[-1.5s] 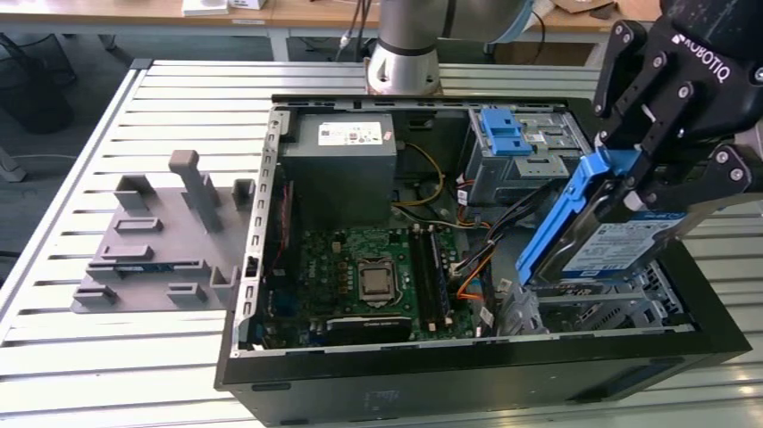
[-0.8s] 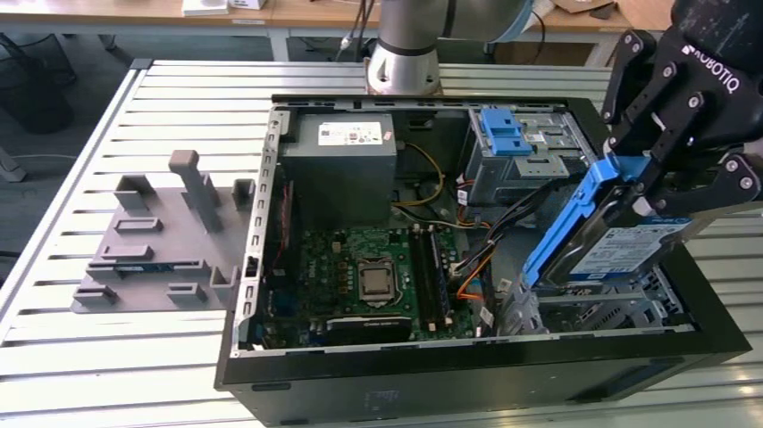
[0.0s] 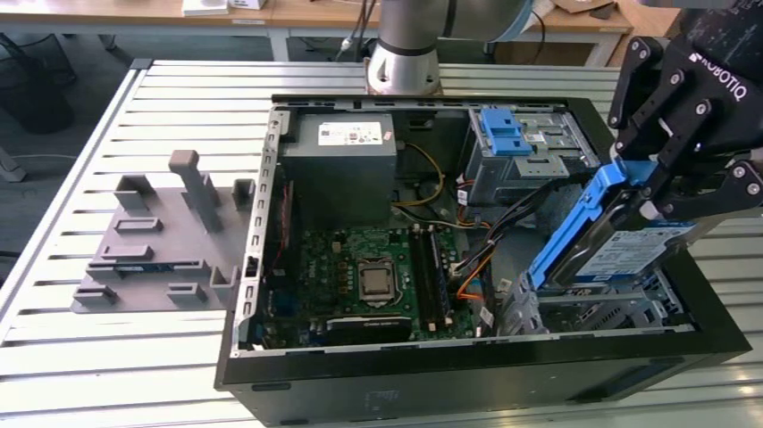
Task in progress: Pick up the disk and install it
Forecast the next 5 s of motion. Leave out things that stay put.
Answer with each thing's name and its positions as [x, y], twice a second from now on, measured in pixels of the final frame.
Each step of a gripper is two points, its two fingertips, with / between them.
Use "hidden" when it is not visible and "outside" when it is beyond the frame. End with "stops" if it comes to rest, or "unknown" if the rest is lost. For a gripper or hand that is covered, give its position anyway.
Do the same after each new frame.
hard disk in blue caddy: [629, 234] [629, 235] [628, 236] [628, 237] [627, 239] [624, 242] [621, 245] [619, 247] [616, 250] [613, 253] [611, 255]
gripper: [609, 193]/[624, 222] [608, 195]/[623, 224] [607, 197]/[622, 225] [606, 198]/[621, 227] [605, 201]/[619, 230] [602, 204]/[617, 233] [599, 208]/[613, 237] [597, 212]/[610, 240] [594, 215]/[607, 244] [592, 219]/[604, 247] [589, 222]/[602, 250]

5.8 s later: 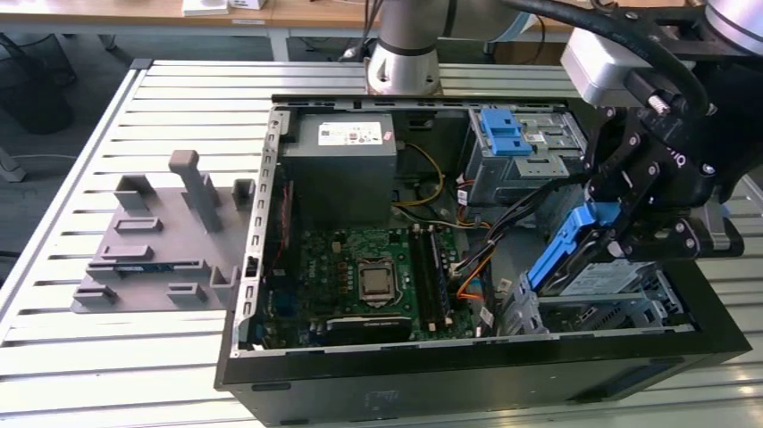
hard disk in blue caddy: [606, 260] [603, 263] [601, 265] [600, 266] [598, 268] [596, 270] [594, 272] [592, 274] [590, 276] stops
gripper: [585, 228]/[598, 255] [583, 230]/[595, 258] [581, 233]/[593, 261] [579, 236]/[591, 263] [578, 238]/[589, 265] [576, 241]/[587, 268] [574, 243]/[585, 270] [572, 246]/[583, 272] [571, 248]/[581, 274] stops

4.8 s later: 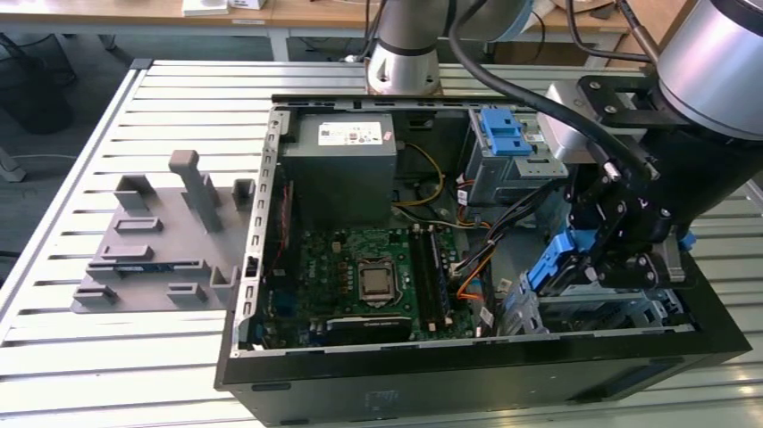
hard disk in blue caddy: [587, 278] [584, 281] [582, 282] [581, 284] [579, 285] [579, 285] [579, 285] [578, 287] [572, 292] [559, 304] [557, 307]
gripper: [568, 252]/[578, 278] [566, 254]/[576, 281] [564, 257]/[574, 283] [563, 259]/[573, 285] [561, 261]/[571, 287] stops

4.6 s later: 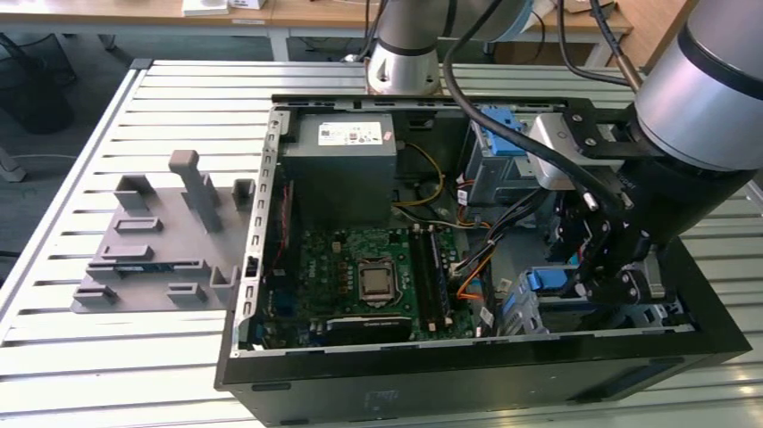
gripper: [558, 261]/[570, 294] [559, 266]/[568, 289] [562, 275]/[564, 280] [563, 277]/[563, 278] [563, 277]/[563, 278] [563, 277]/[563, 278] [566, 277]/[566, 278] [573, 277]/[574, 277] [581, 276]/[581, 277] [585, 275]/[585, 276] [587, 274]/[587, 274]

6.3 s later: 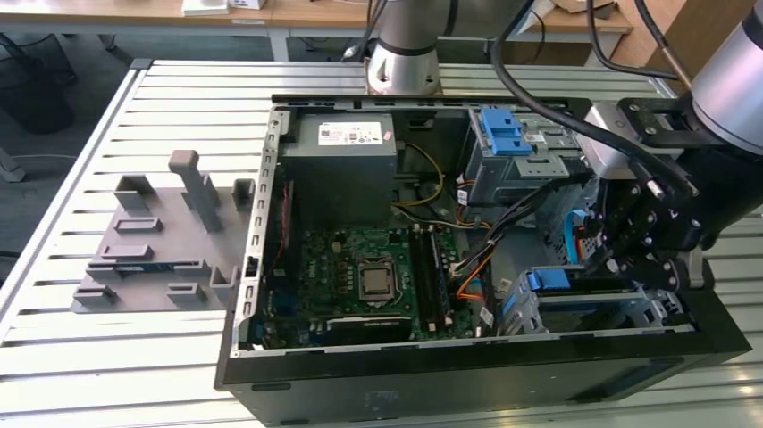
gripper: [599, 270]/[599, 270] [601, 267]/[601, 267] [602, 262]/[602, 262] [603, 258]/[603, 259] [605, 254]/[605, 254] [606, 249]/[606, 250] [607, 245]/[608, 246] [607, 241]/[608, 241] stops

